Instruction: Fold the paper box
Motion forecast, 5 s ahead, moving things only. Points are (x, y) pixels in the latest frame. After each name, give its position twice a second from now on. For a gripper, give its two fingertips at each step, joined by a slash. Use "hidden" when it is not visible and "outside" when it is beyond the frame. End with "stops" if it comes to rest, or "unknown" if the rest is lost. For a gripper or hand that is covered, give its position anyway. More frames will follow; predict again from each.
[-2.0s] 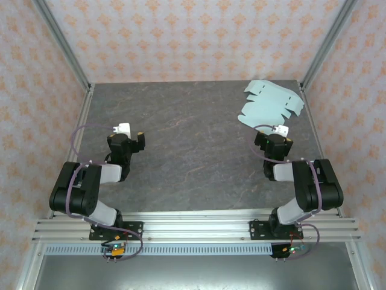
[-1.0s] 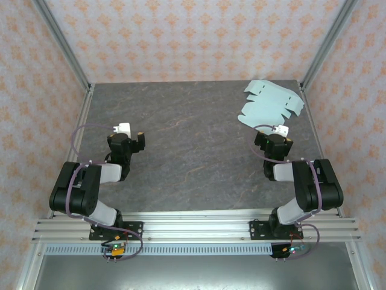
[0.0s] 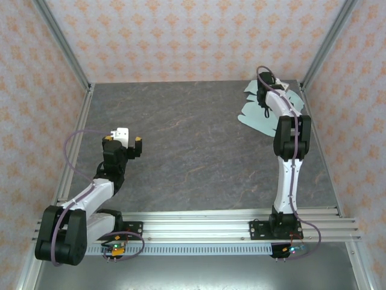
light teal paper box: (270, 108) (266, 112) (253, 121) (227, 129) (202, 136) (198, 136) (193, 136) (183, 134) (179, 134) (177, 134) (179, 130)
robot's left gripper: (113, 137)/(136, 138) (114, 136)/(137, 137) (114, 135)/(136, 136) (113, 133)/(136, 134) (104, 130)/(126, 123) (103, 137)/(121, 123) (137, 141)/(157, 133) (147, 146)/(166, 139) (153, 146)/(172, 139) (154, 146)/(172, 139) (144, 131)/(162, 121)
robot's right gripper: (270, 103)/(288, 110) (266, 117)/(284, 121) (244, 131)/(261, 139) (193, 148)/(212, 153) (222, 119)/(239, 127) (225, 133)/(241, 139) (213, 140)/(225, 145) (204, 141)/(211, 146) (201, 143)/(206, 147) (201, 146)/(202, 147) (204, 141)/(204, 141)

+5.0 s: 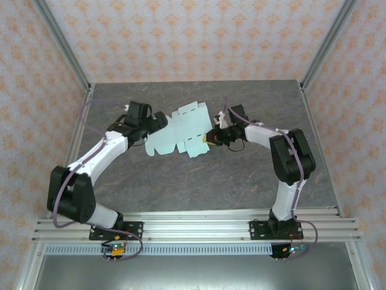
light teal paper box: (179, 130) (183, 128) (187, 126) (188, 125) (187, 124) (191, 130) (201, 146) (209, 159) (204, 156) (200, 154) (197, 152)
robot's left gripper: (143, 130)/(162, 120) (116, 119)/(135, 105) (126, 134)/(142, 121) (127, 145)/(139, 129) (157, 148)/(165, 141) (166, 131)/(166, 131) (183, 130)/(183, 130) (184, 141)/(184, 141) (185, 141)/(185, 141) (168, 131)/(182, 131) (161, 140)/(169, 138)
robot's right gripper: (204, 141)/(204, 141) (201, 107)/(201, 107) (196, 122)/(202, 117) (185, 126)/(197, 123) (208, 120)/(220, 121) (208, 122)/(219, 124) (226, 115)/(239, 118) (212, 123)/(222, 120) (209, 133)/(211, 132) (215, 131)/(215, 131) (219, 128)/(219, 127)

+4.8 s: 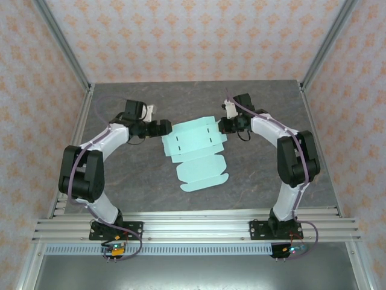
light teal paper box: (197, 152) (196, 150) (199, 146) (201, 144) (203, 142) (205, 139) (206, 146) (207, 151) (209, 152) (210, 150) (204, 140)
robot's left gripper: (155, 132)/(170, 129) (167, 139)/(167, 139) (169, 134)/(169, 134) (170, 131)/(170, 131) (173, 130)/(173, 130) (173, 130)/(173, 130) (174, 134)/(174, 134) (178, 137)/(178, 137) (174, 136)/(174, 136) (160, 135)/(175, 136) (151, 140)/(166, 140)
robot's right gripper: (219, 128)/(220, 128) (218, 127)/(220, 127) (223, 114)/(231, 115) (191, 131)/(206, 129) (180, 152)/(195, 146) (191, 142)/(205, 139) (194, 135)/(206, 138) (196, 107)/(204, 123) (198, 121)/(200, 126) (196, 127)/(196, 127) (195, 119)/(195, 119)

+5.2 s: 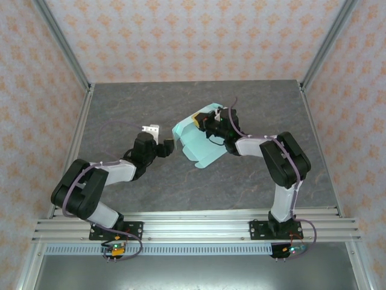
light teal paper box: (202, 135) (203, 136) (206, 137) (207, 139) (208, 140) (209, 142) (206, 146) (204, 149) (206, 152) (208, 155) (207, 158)
robot's left gripper: (157, 139)/(171, 140) (166, 139)/(175, 141) (175, 138)/(184, 141) (179, 138)/(189, 140) (184, 137)/(191, 138) (188, 134)/(193, 134) (191, 133)/(193, 133) (190, 134)/(191, 135) (192, 138)/(193, 139) stops
robot's right gripper: (193, 117)/(193, 117) (193, 120)/(193, 120) (193, 122)/(193, 123) (197, 122)/(197, 123) (198, 124)/(198, 124) (203, 124)/(203, 124) (201, 128)/(201, 132) (216, 127)/(219, 132) (220, 114)/(230, 118) (207, 132)/(215, 133) (206, 137)/(212, 138)

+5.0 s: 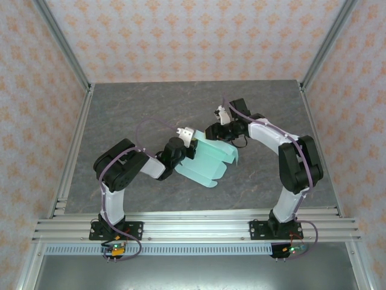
light teal paper box: (207, 158) (208, 159) (198, 148) (192, 146) (191, 141) (196, 136) (195, 134) (198, 130) (201, 129) (198, 134) (198, 134)
robot's left gripper: (195, 138)/(196, 138) (195, 139)/(196, 139) (182, 131)/(183, 131) (180, 129)/(181, 129) (181, 130)/(182, 130) (186, 130)/(187, 130) (187, 130)/(187, 130) (188, 130)/(189, 130) stops
robot's right gripper: (206, 137)/(212, 138) (204, 138)/(212, 140) (220, 125)/(232, 124) (227, 125)/(236, 122) (221, 136)/(231, 127) (216, 138)/(223, 131) (213, 134)/(222, 125) (218, 135)/(228, 124) (217, 130)/(224, 121) (215, 136)/(224, 124) (222, 126)/(231, 116)

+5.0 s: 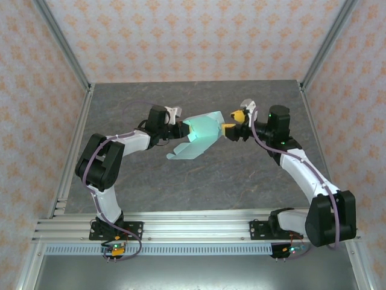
light teal paper box: (198, 134) (198, 137) (195, 137) (195, 140) (198, 141) (198, 142) (195, 143) (195, 142) (194, 143) stops
robot's left gripper: (190, 130)/(191, 130) (190, 131)/(191, 131) (188, 132)/(189, 131) (181, 130)/(182, 130) (181, 133)/(182, 133) (177, 135)/(178, 135) (173, 136)/(174, 135) (173, 136)/(174, 136) (173, 136)/(173, 136) (170, 137)/(171, 137) (170, 138)/(171, 137)
robot's right gripper: (222, 126)/(231, 116) (218, 125)/(221, 121) (209, 128)/(213, 125) (208, 126)/(216, 121) (207, 121)/(215, 118) (204, 121)/(213, 118) (202, 126)/(213, 117) (199, 125)/(207, 120) (201, 119)/(206, 117) (197, 123)/(204, 121) (193, 126)/(202, 122)

